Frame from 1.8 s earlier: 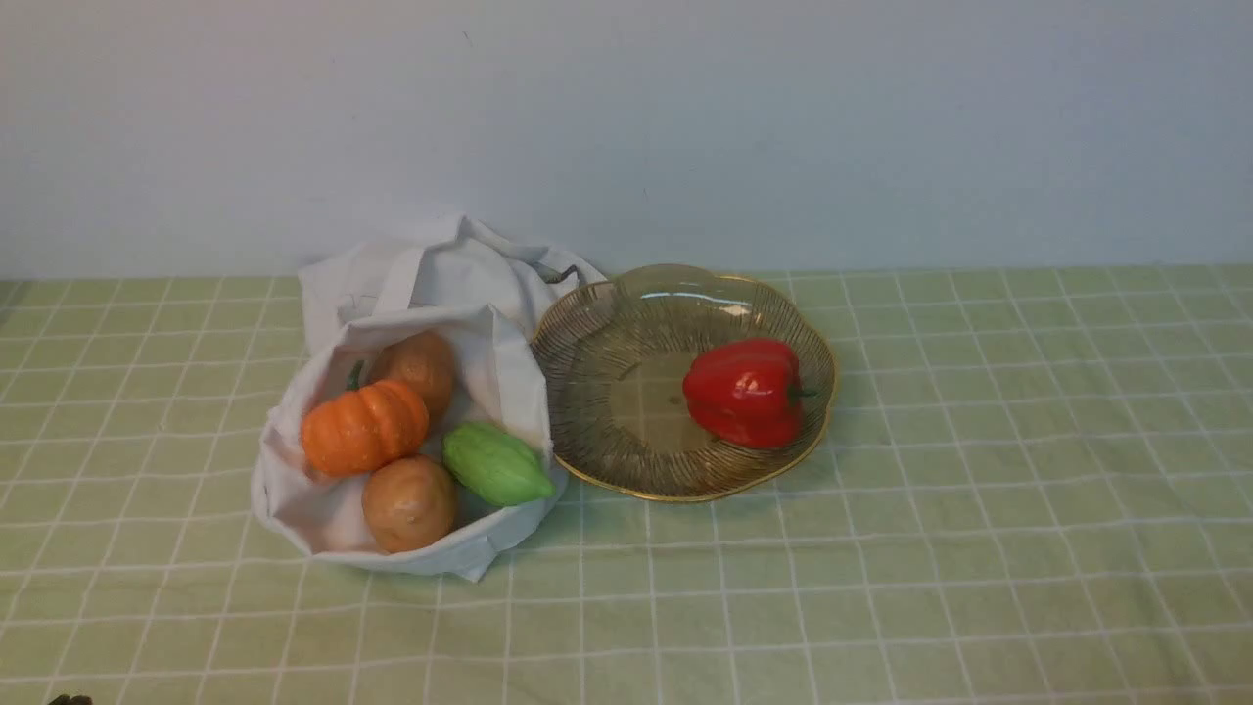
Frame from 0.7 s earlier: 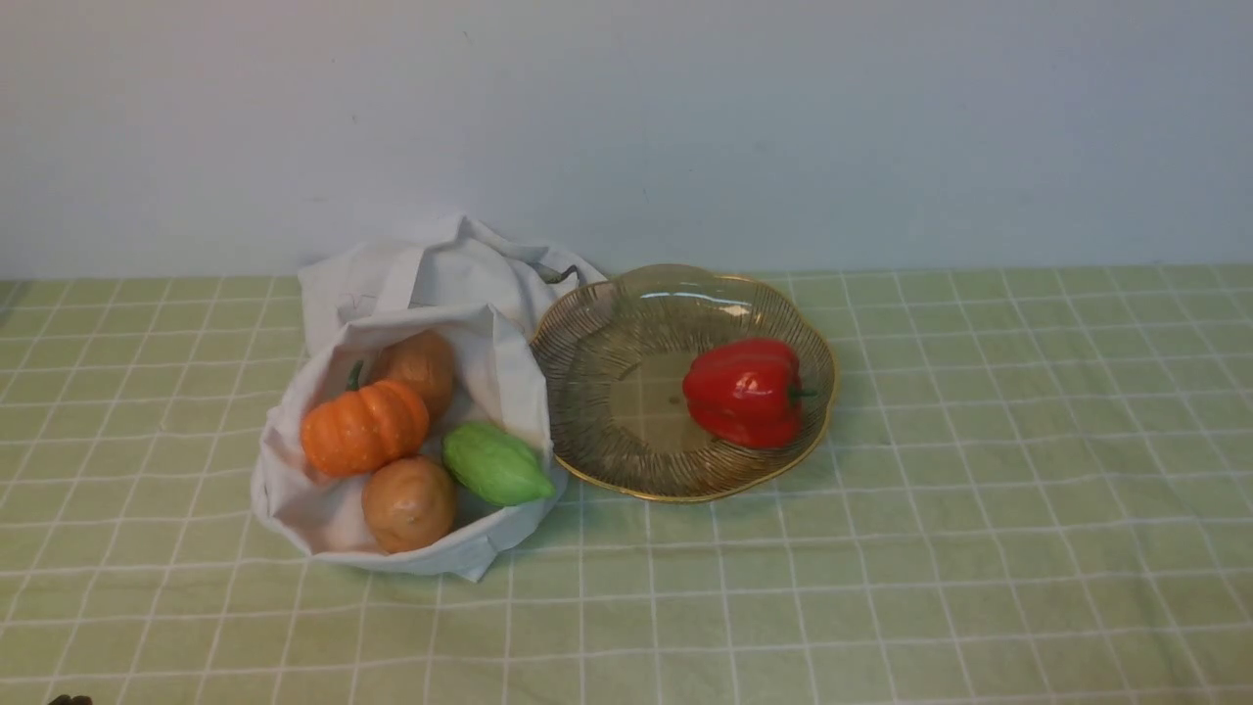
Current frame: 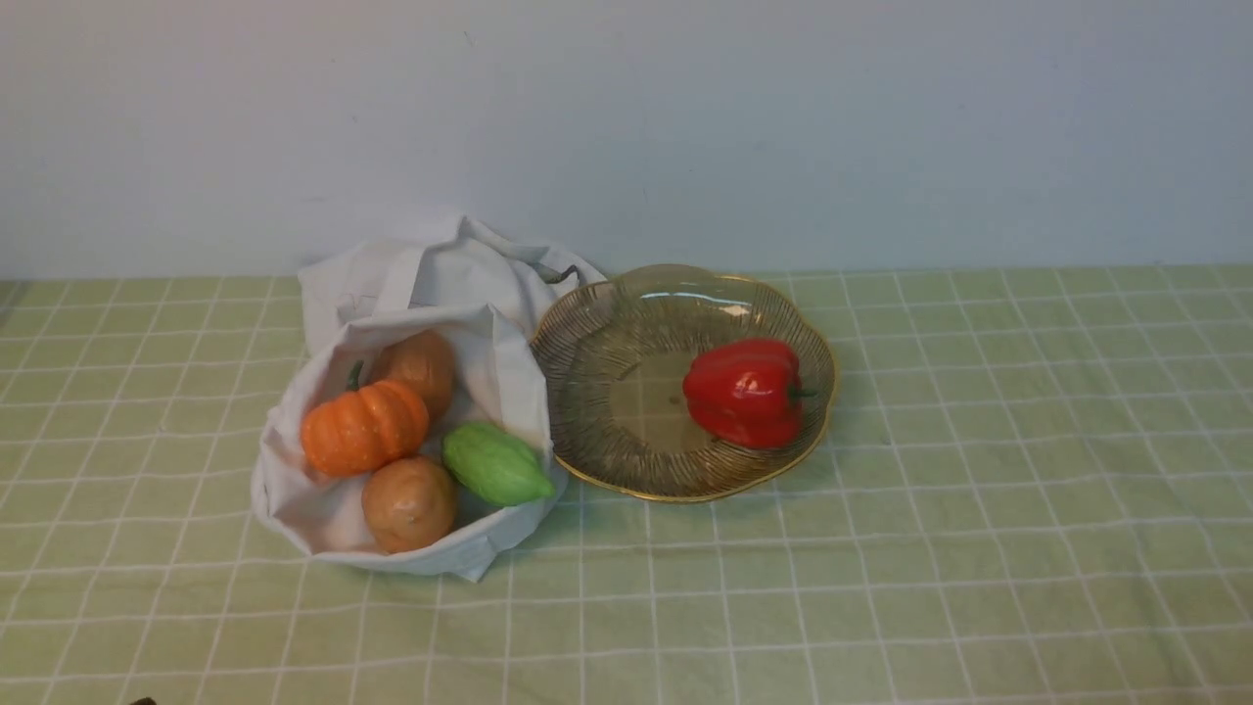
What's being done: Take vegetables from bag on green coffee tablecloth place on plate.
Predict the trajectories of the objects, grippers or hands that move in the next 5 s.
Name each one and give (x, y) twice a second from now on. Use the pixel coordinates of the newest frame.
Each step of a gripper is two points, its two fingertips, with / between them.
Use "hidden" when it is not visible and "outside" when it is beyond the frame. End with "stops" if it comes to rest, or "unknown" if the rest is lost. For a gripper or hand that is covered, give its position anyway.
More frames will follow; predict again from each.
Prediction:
small orange pumpkin: (364, 427) (364, 427) (364, 427) (364, 427) (364, 427) (363, 425) (356, 419) (357, 418) (359, 421) (363, 367) (523, 291)
robot's left gripper: outside (183, 681)/(183, 680) (338, 641)/(338, 641) (362, 504)/(362, 504) (366, 407)/(410, 437) (351, 379)/(415, 434) (348, 372)/(408, 415) (337, 355)/(411, 407) (361, 387)/(408, 412) (350, 307)/(404, 333) (648, 213)/(701, 234)

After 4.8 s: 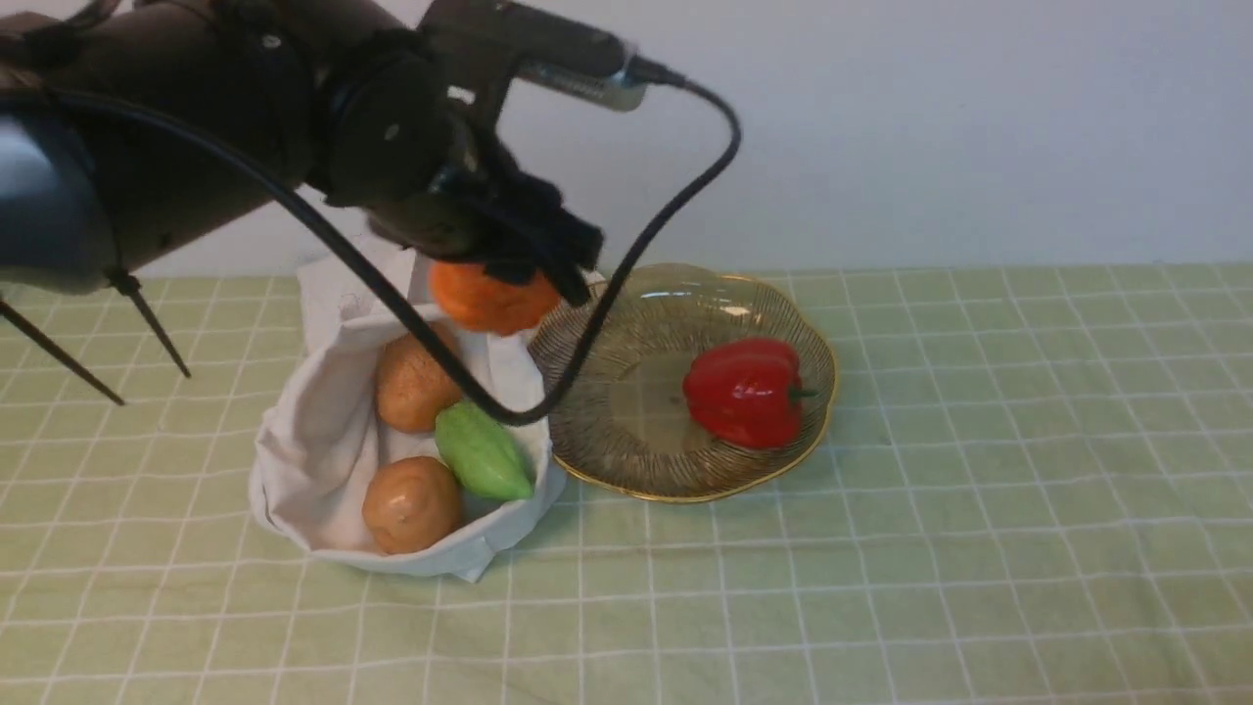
small orange pumpkin: (495, 280) (565, 309) (634, 337) (648, 343) stops
robot's left gripper: (492, 225)/(549, 245) (676, 309)/(725, 331) (606, 231)/(702, 265) (204, 357)/(204, 357) (256, 625)/(256, 625) outside (241, 703)/(241, 703) outside outside outside outside

